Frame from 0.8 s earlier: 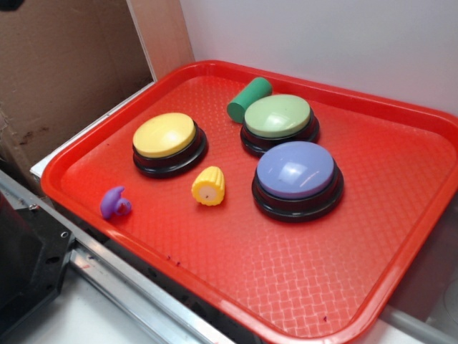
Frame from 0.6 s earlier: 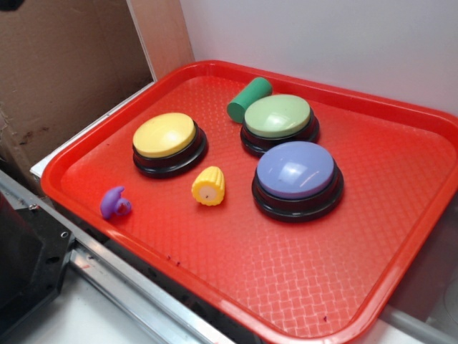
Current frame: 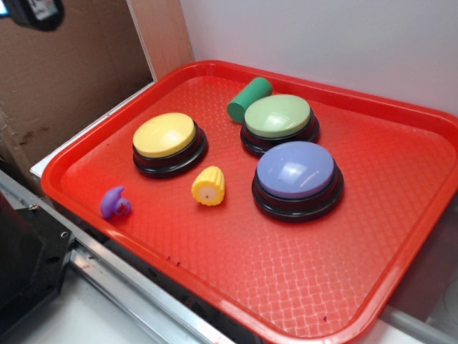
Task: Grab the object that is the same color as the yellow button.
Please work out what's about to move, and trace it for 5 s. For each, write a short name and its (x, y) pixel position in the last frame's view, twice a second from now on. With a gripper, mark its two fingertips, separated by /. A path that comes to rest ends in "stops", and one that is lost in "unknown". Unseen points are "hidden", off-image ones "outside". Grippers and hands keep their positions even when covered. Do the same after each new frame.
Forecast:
yellow toy corn piece: (209, 186) (209, 186) (209, 186) (209, 186) (209, 185) (208, 184) (210, 178) (212, 171) (203, 161) (171, 112) (152, 82)
robot's right gripper: (16, 18)/(58, 25) (80, 82)/(137, 78) (123, 141)/(181, 125) (157, 180)/(215, 167) (173, 192)/(230, 181) (183, 186)/(237, 174) (187, 181)/(240, 168) (198, 176)/(244, 165) (188, 162)/(234, 154) (151, 104)/(198, 105) (129, 69)/(171, 79)

